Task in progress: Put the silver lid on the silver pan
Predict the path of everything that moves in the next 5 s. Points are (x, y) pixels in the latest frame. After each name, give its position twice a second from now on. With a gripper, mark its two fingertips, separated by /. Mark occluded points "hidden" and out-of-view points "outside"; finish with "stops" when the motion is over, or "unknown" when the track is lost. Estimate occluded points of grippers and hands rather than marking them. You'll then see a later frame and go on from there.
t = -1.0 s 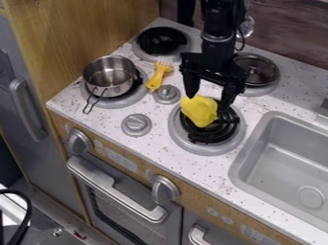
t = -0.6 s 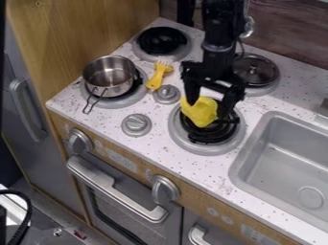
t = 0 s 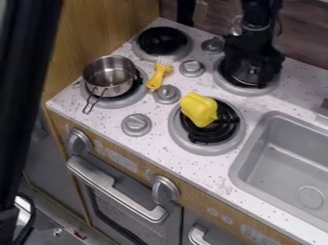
silver lid: (254, 70) (254, 70) (254, 70) (253, 70) (252, 70) (251, 70) (250, 70) (225, 69) (185, 64) (150, 62) (132, 65)
black robot gripper: (230, 75)/(262, 87) (239, 66)/(270, 79) (242, 64)/(271, 77) (242, 64)/(269, 76) (240, 64)/(265, 74) (242, 65)/(259, 72) (243, 67)/(254, 72) (219, 67)/(230, 71) (179, 64)/(191, 67) (143, 63)/(156, 65) (124, 64)/(138, 65)

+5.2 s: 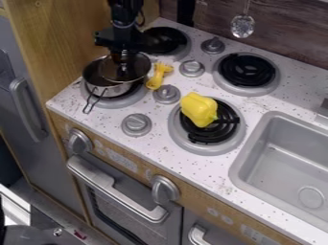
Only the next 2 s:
silver lid: (125, 67) (116, 67) (110, 69) stops
black robot gripper: (117, 64)/(131, 65) (109, 64)/(123, 66) (100, 67)/(119, 69) (118, 58)/(145, 62) (140, 48)/(170, 53)

